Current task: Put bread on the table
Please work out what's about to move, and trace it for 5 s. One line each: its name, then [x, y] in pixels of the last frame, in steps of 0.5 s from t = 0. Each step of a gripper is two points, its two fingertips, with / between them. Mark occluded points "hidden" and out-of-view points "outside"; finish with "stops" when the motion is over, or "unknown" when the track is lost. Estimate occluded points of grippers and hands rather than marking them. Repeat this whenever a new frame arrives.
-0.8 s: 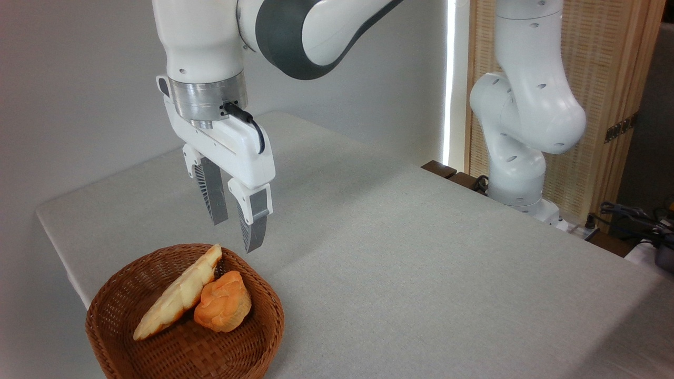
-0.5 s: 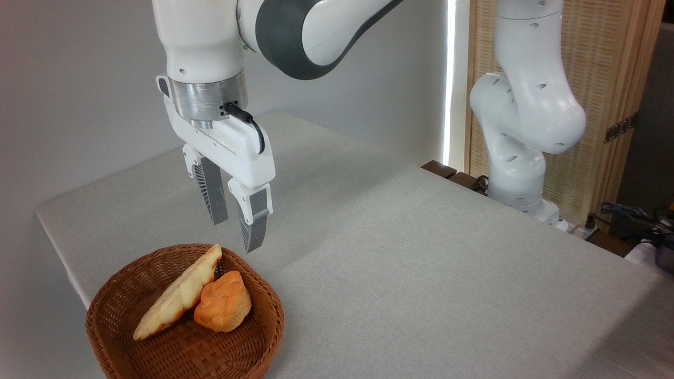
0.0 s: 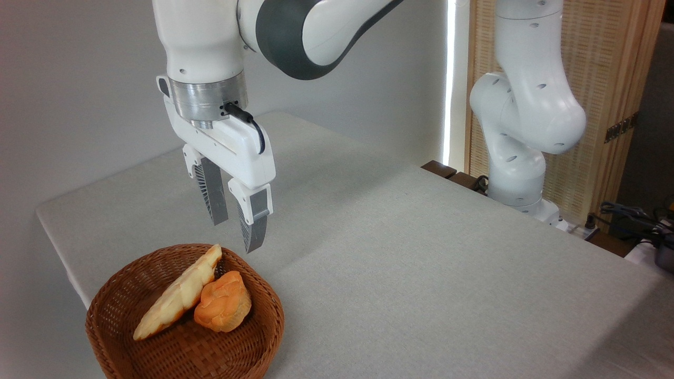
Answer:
robot gripper: [220, 222]/[253, 251] [221, 223]/[254, 252] [221, 224]/[255, 253] [221, 224]/[255, 253] [221, 224]/[255, 253] [221, 224]/[255, 253] [221, 224]/[255, 253] [229, 222]/[262, 250] [238, 222]/[269, 249] [223, 230]/[251, 259] [211, 252]/[231, 285]

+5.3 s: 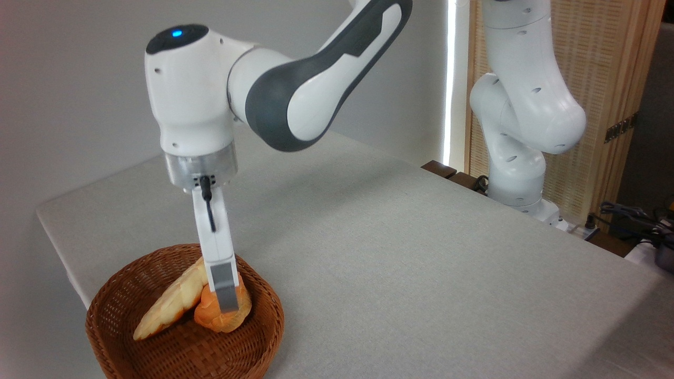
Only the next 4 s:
round orange bread roll: [223, 302] [224, 305] [226, 310] [230, 302] [245, 253] [280, 246] [300, 251] [311, 254] [316, 252]
robot gripper: [219, 276]/[230, 311] [224, 284]/[231, 321] [226, 289]/[232, 321] [229, 286]/[234, 301] [239, 234]/[252, 248] [270, 229]/[288, 243] [274, 229]/[300, 249] [264, 223]/[296, 249] [244, 211]/[277, 240]

